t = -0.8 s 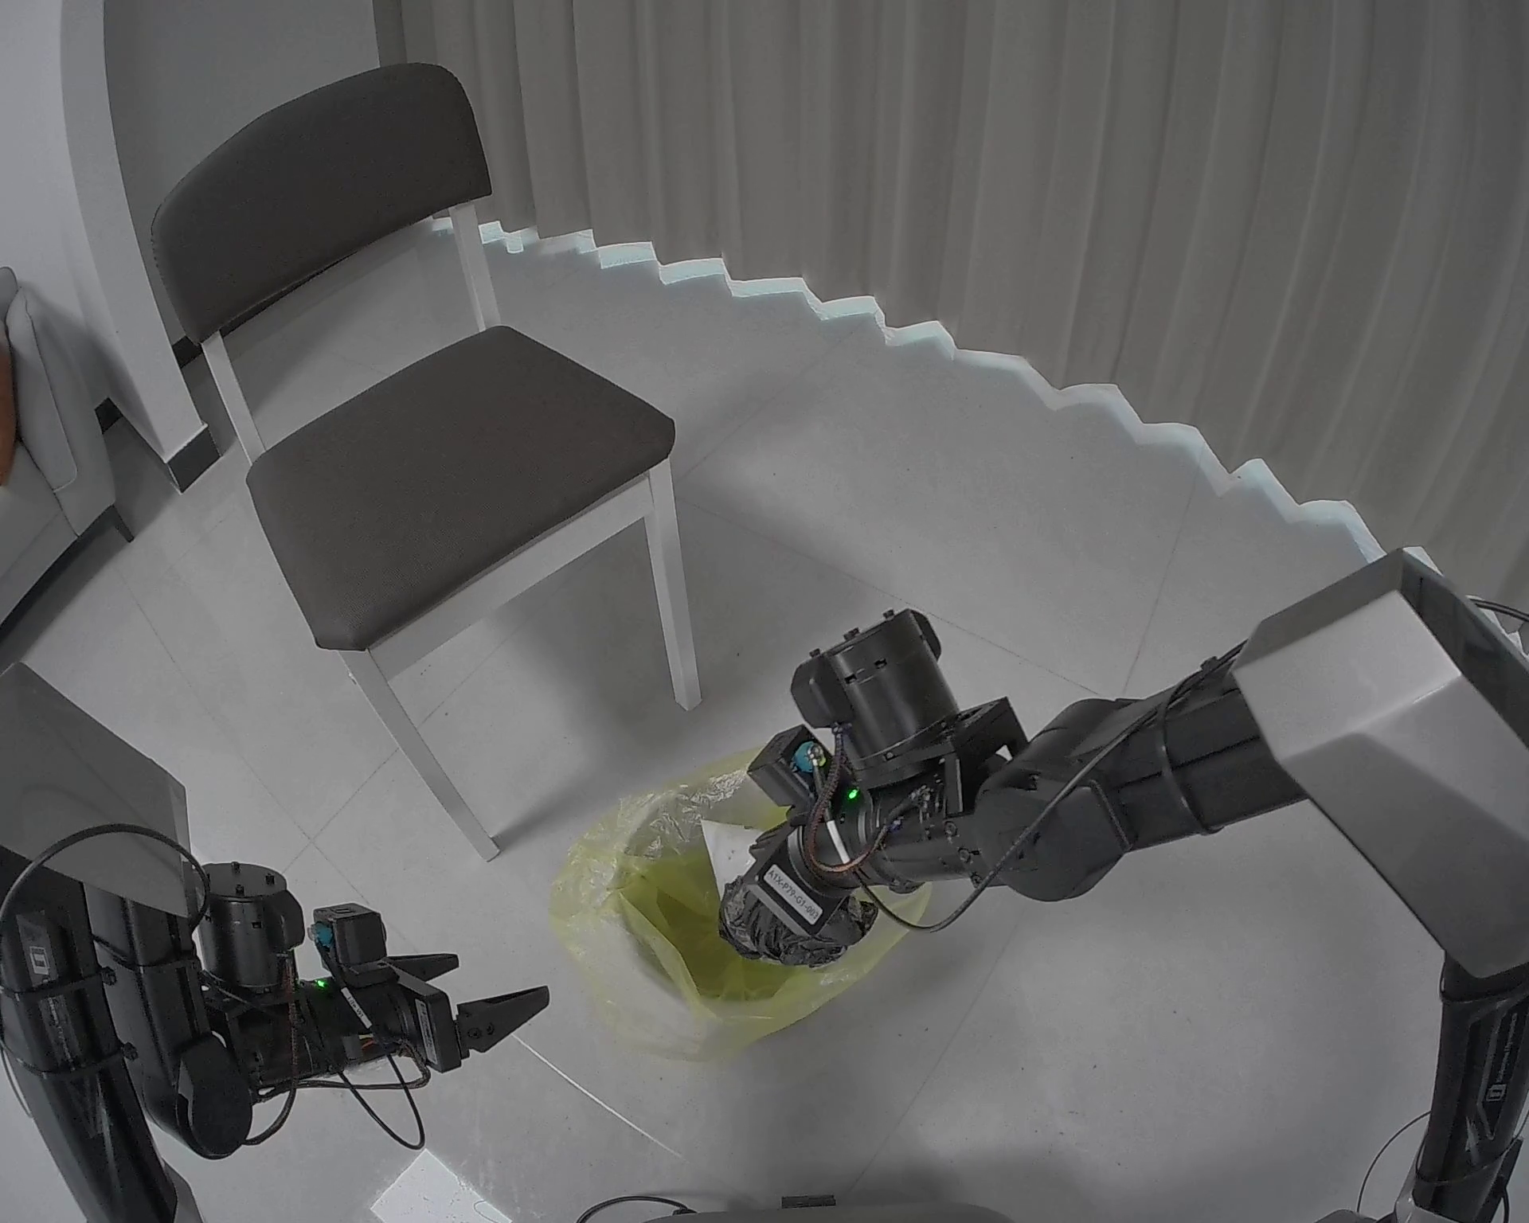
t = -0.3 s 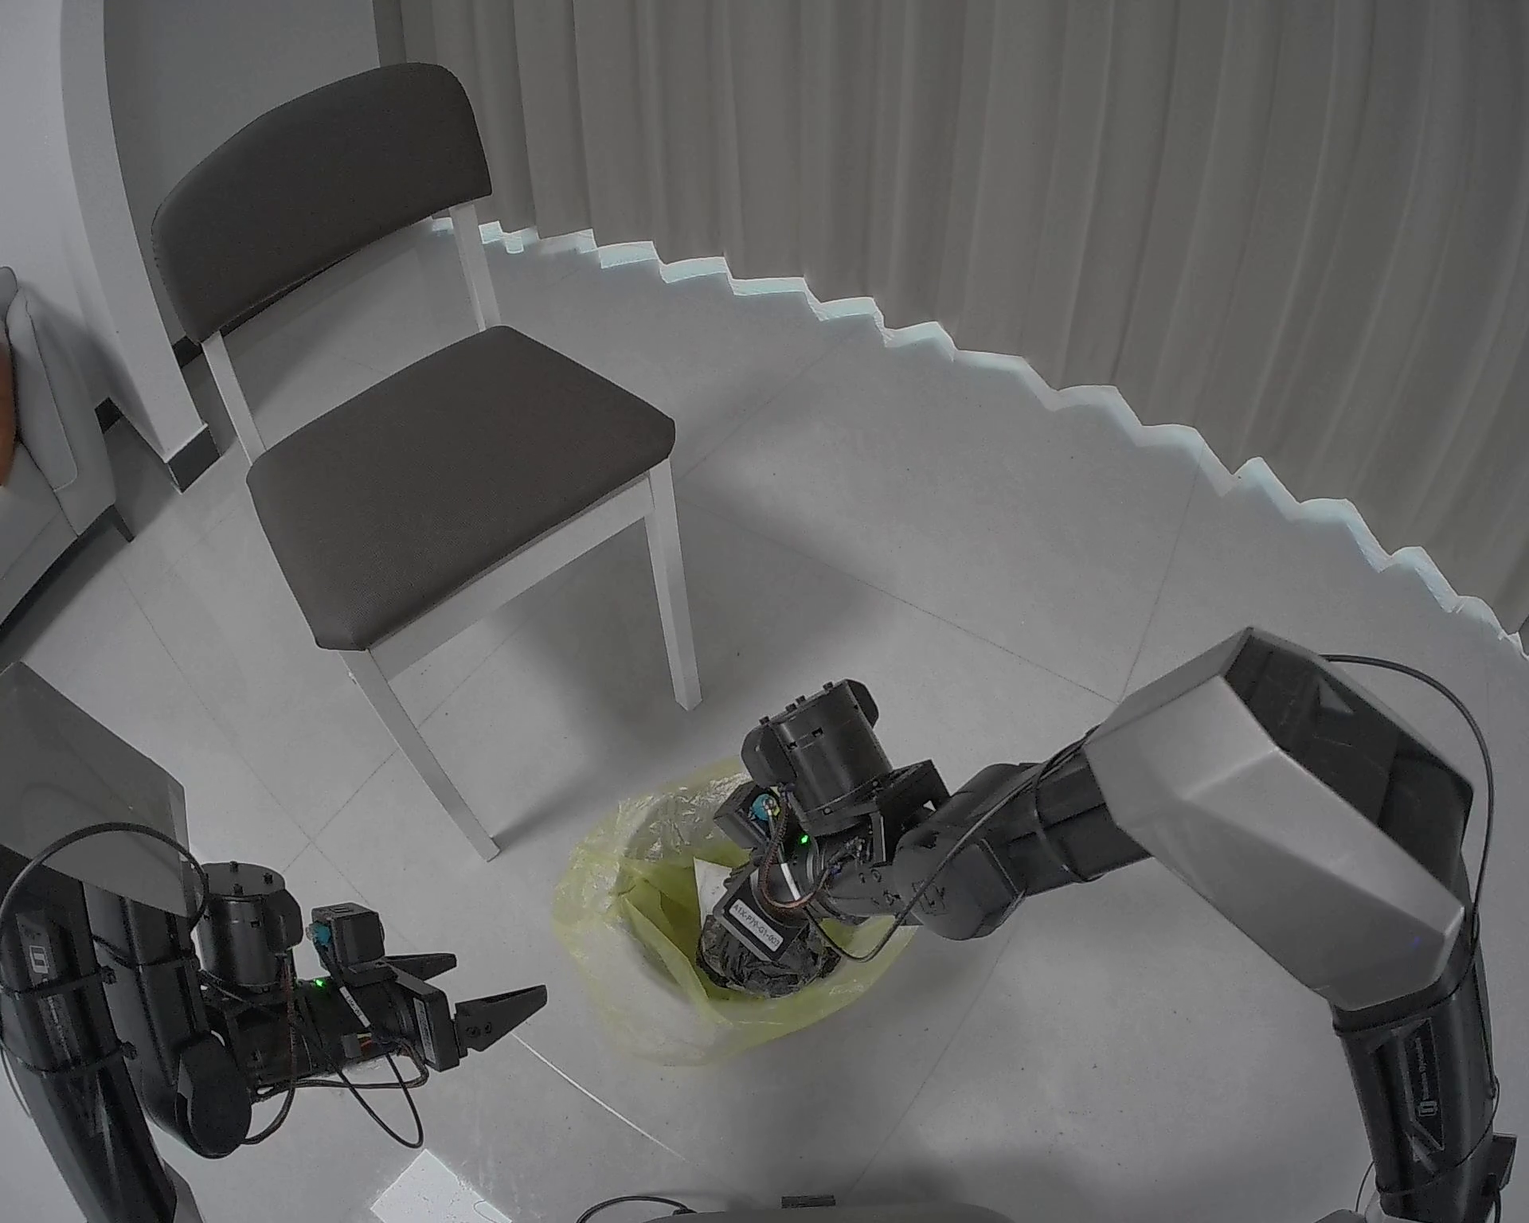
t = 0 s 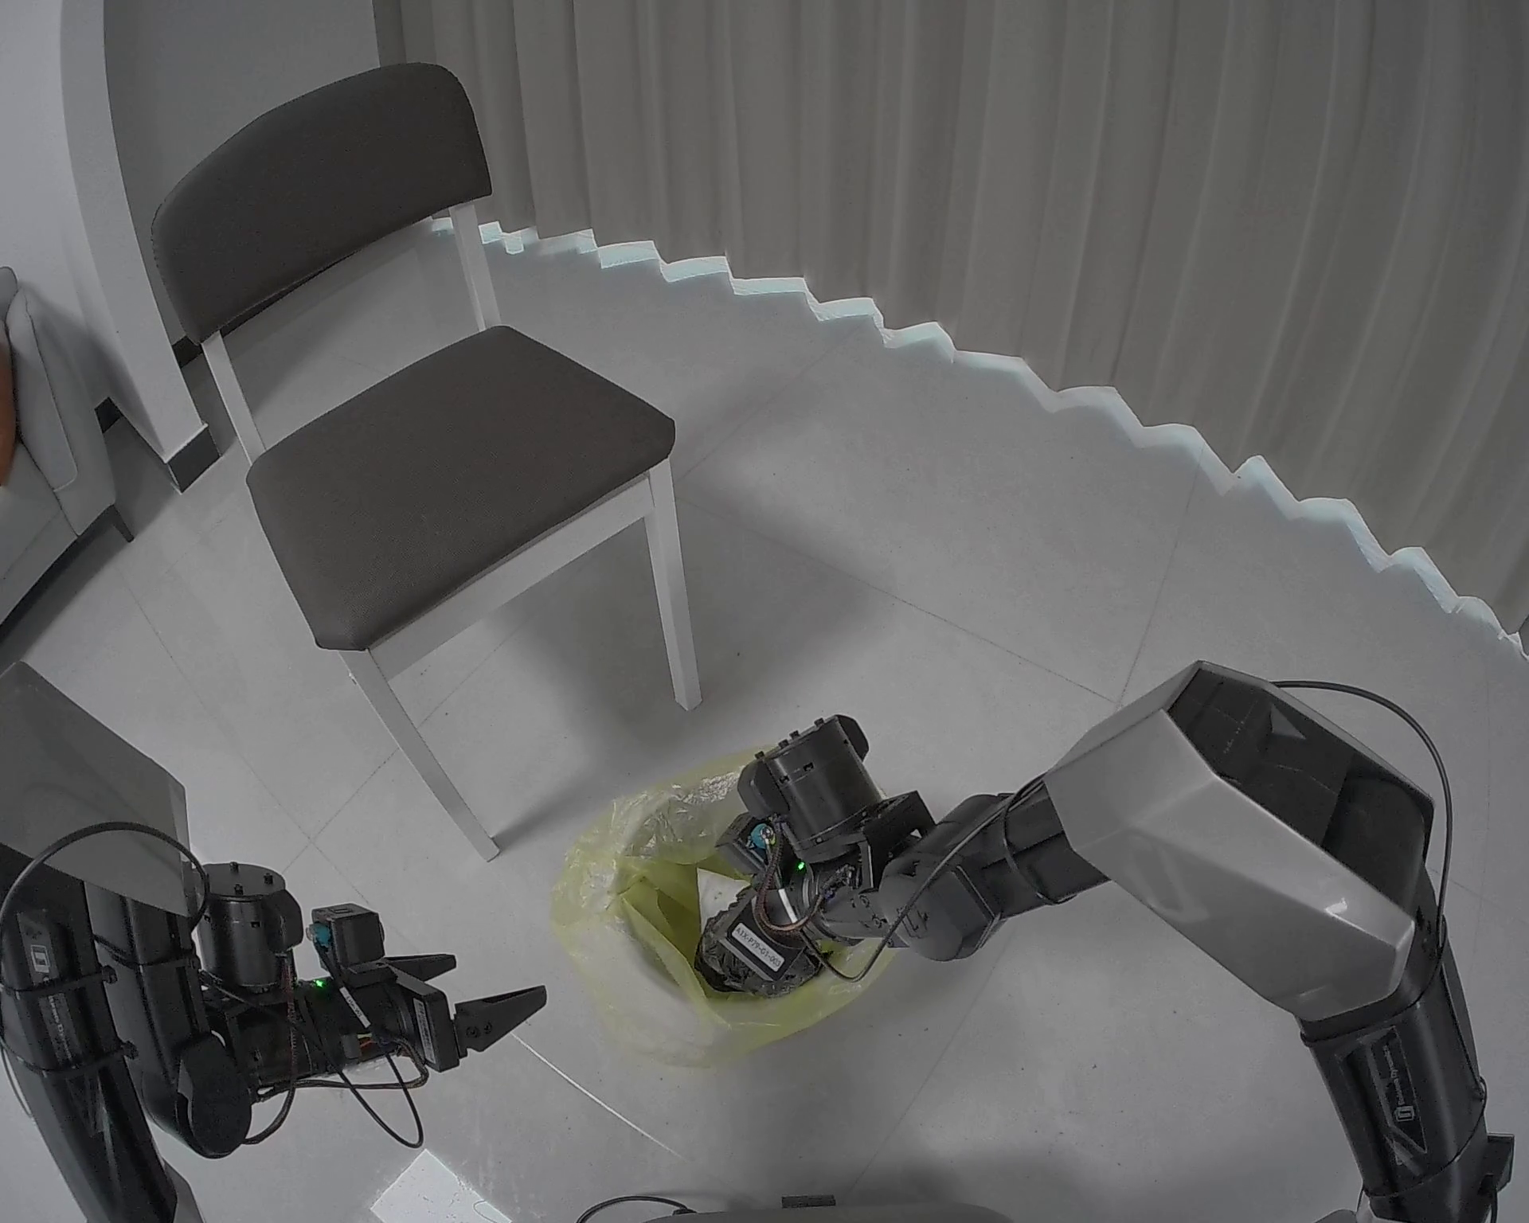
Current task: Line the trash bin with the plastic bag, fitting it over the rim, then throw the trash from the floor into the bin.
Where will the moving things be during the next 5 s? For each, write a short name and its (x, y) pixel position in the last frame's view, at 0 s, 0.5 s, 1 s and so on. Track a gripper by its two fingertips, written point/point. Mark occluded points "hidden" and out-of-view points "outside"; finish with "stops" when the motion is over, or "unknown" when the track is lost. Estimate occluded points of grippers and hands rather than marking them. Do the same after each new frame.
robot's left gripper: (458, 968)/(544, 1004) (458, 970)/(544, 1005) (459, 974)/(546, 1010) (473, 905)/(562, 918) (501, 902)/(593, 917) (525, 918)/(614, 928) (552, 897)/(640, 909) (572, 907)/(577, 908) stops
robot's right gripper: (738, 907)/(744, 900) (705, 952)/(779, 866) (759, 909)/(837, 829) (870, 829)/(951, 766) (845, 845)/(930, 800) (878, 837)/(881, 835) (881, 845)/(885, 843) (892, 837)/(896, 834) (906, 839)/(909, 837) (879, 910)/(883, 907) (859, 945)/(912, 910)

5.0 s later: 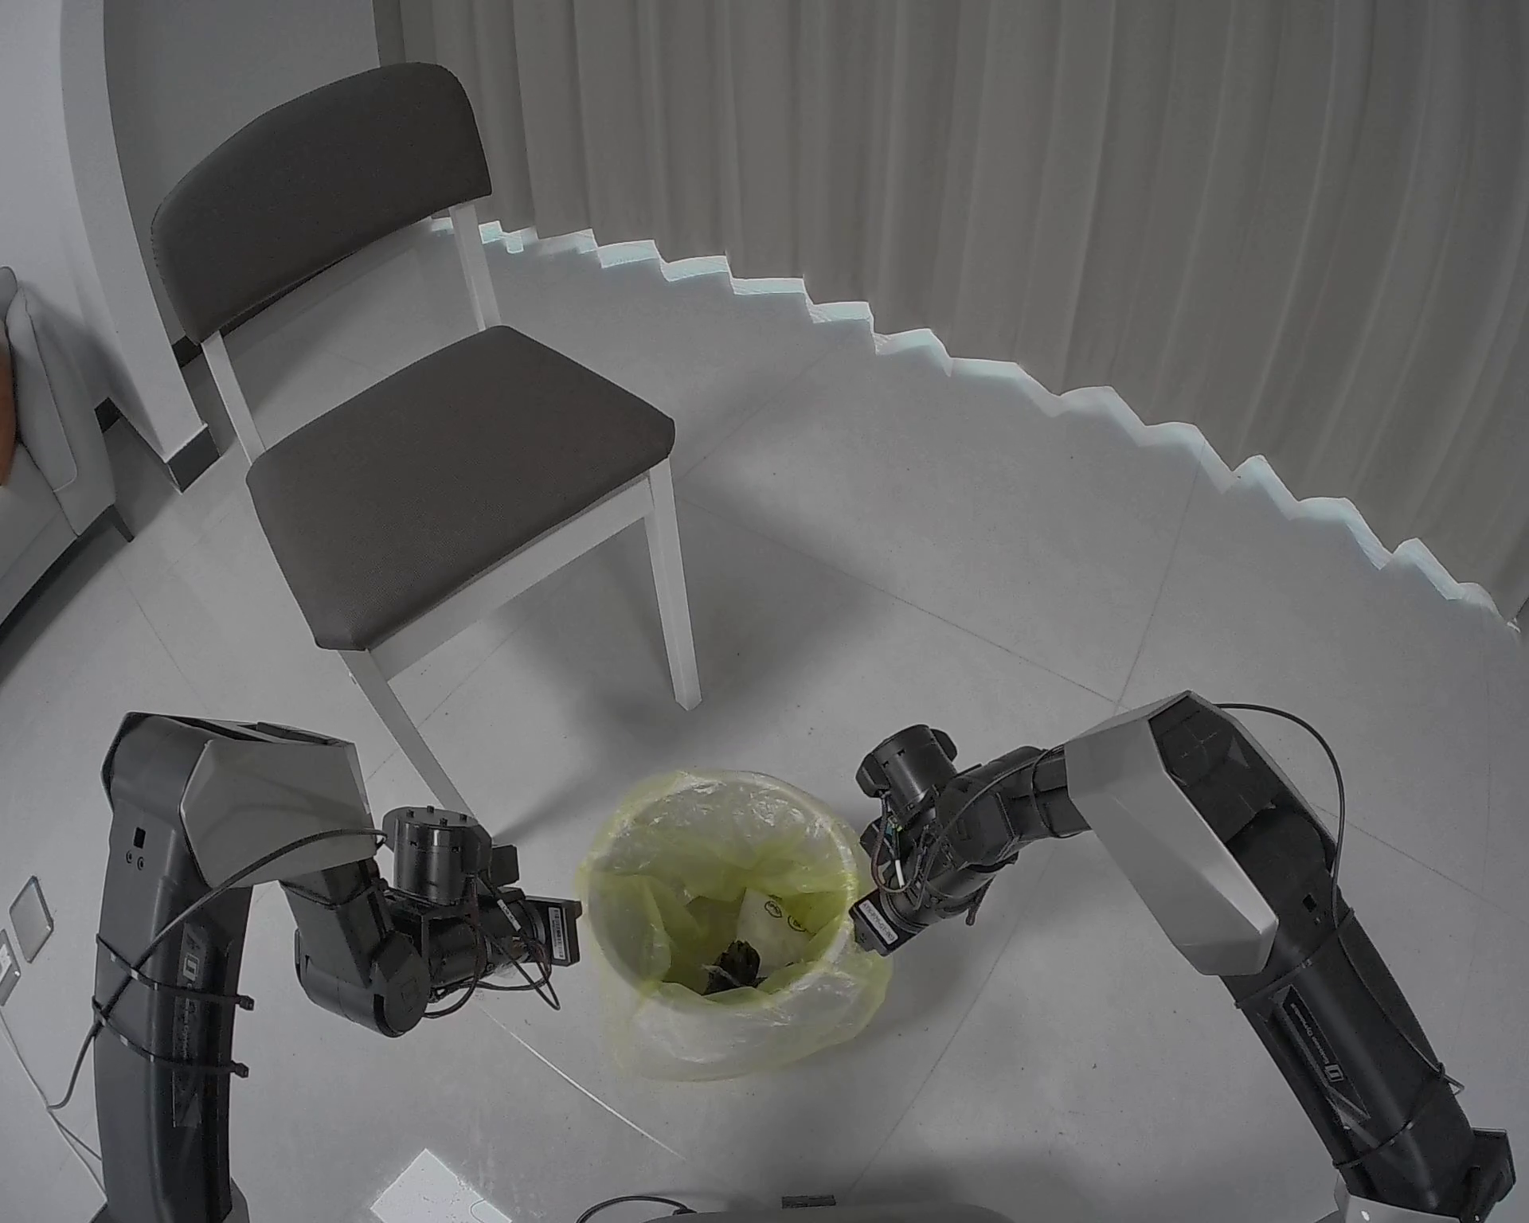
robot's left gripper: (577, 912)/(582, 913) (565, 904)/(569, 905) (544, 891)/(549, 892) (479, 813)/(485, 814) (314, 798)/(414, 836) (123, 862)/(195, 942) (68, 1000)/(147, 1134) (68, 1014)/(162, 1135) (91, 1015)/(203, 1099) (96, 1020)/(210, 1103) (80, 1023)/(190, 1082)
robot's right gripper: (859, 945)/(912, 910) (849, 857)/(933, 806) (891, 834)/(980, 779) (1002, 756)/(1102, 698) (1219, 723)/(1315, 663) (1468, 742)/outside outside (1516, 998)/outside (1463, 1006)/outside (1440, 1034)/(1515, 962) (1457, 1009)/outside

